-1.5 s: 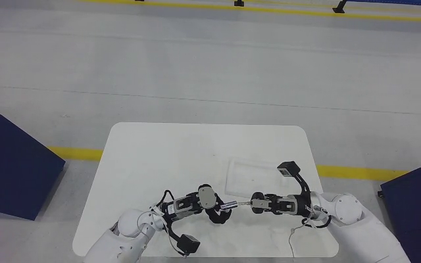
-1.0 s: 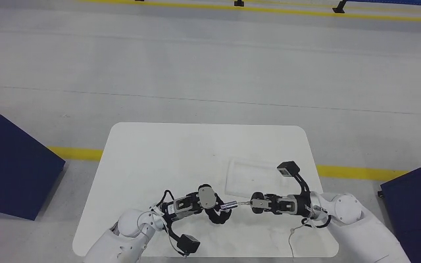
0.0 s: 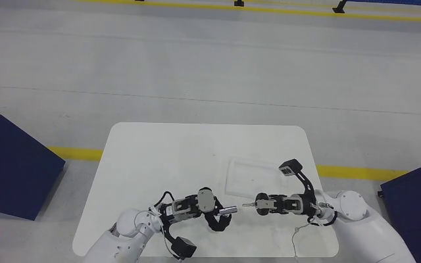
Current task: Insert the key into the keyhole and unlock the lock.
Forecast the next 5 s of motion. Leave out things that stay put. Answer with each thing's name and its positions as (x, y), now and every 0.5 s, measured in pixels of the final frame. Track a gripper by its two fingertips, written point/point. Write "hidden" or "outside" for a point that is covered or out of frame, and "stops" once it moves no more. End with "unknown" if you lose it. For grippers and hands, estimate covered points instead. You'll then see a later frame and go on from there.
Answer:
small silver key: (253, 204) (251, 206) (249, 207) (247, 208) (246, 208) (245, 208) (244, 208) stops
robot's right gripper: (255, 203)/(255, 203) (253, 206)/(253, 206) (250, 207)/(250, 207) (249, 206)/(249, 206) (248, 206)/(248, 206) (247, 207)/(247, 207) (245, 207)/(245, 206) (243, 206)/(243, 206) stops

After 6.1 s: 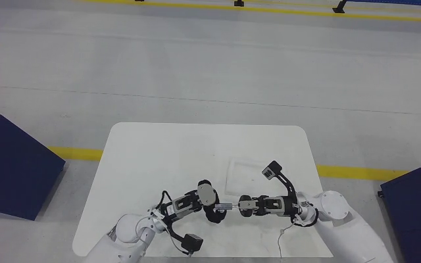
robot's right gripper: (238, 204)/(238, 204) (236, 204)/(235, 205) (246, 200)/(240, 204) (246, 206)/(245, 207) (240, 206)/(240, 206) (238, 206)/(238, 206) (236, 205)/(236, 205) (237, 205)/(237, 206) (235, 204)/(235, 204) (238, 199)/(238, 199) (236, 203)/(236, 203)

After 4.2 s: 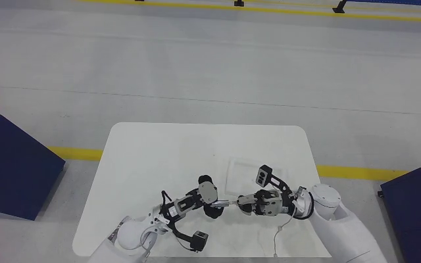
black chain lock with silver cylinder: (211, 197) (211, 197) (210, 197) (208, 196) (208, 196) (209, 201) (210, 205) (209, 205) (209, 205) (208, 203) (195, 185)
small silver key: (234, 203) (236, 203) (234, 204) (233, 203) (233, 202) (234, 202) (234, 201) (233, 203) (232, 205) (228, 199) (216, 178)
robot's left gripper: (218, 188)/(218, 188) (218, 187)/(218, 187) (217, 186)/(217, 186) (215, 185)/(215, 185) (215, 185)/(214, 185) (215, 185)/(215, 185) (215, 185)/(215, 185) (215, 184)/(215, 184) (214, 183)/(214, 183) (214, 184)/(214, 184) (191, 158)/(191, 158)
robot's right gripper: (237, 200)/(237, 201) (239, 201)/(239, 201) (235, 202)/(235, 202) (234, 202)/(234, 203) (234, 201)/(234, 202) (233, 202)/(233, 202) (235, 199)/(234, 199) (236, 189)/(235, 205) (255, 167)/(245, 207) (274, 172)/(256, 192) (274, 173)/(256, 192)

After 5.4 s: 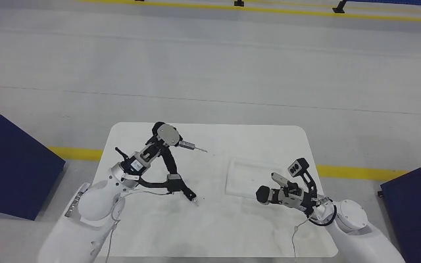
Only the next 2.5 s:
black chain lock with silver cylinder: (174, 158) (173, 159) (170, 165) stops
small silver key: (200, 149) (201, 156) (191, 167) (190, 173) stops
robot's left gripper: (177, 128)/(177, 128) (183, 136)/(183, 136) (178, 154)/(177, 155) (173, 162)/(173, 162) (176, 151)/(166, 172) (178, 156)/(171, 179)

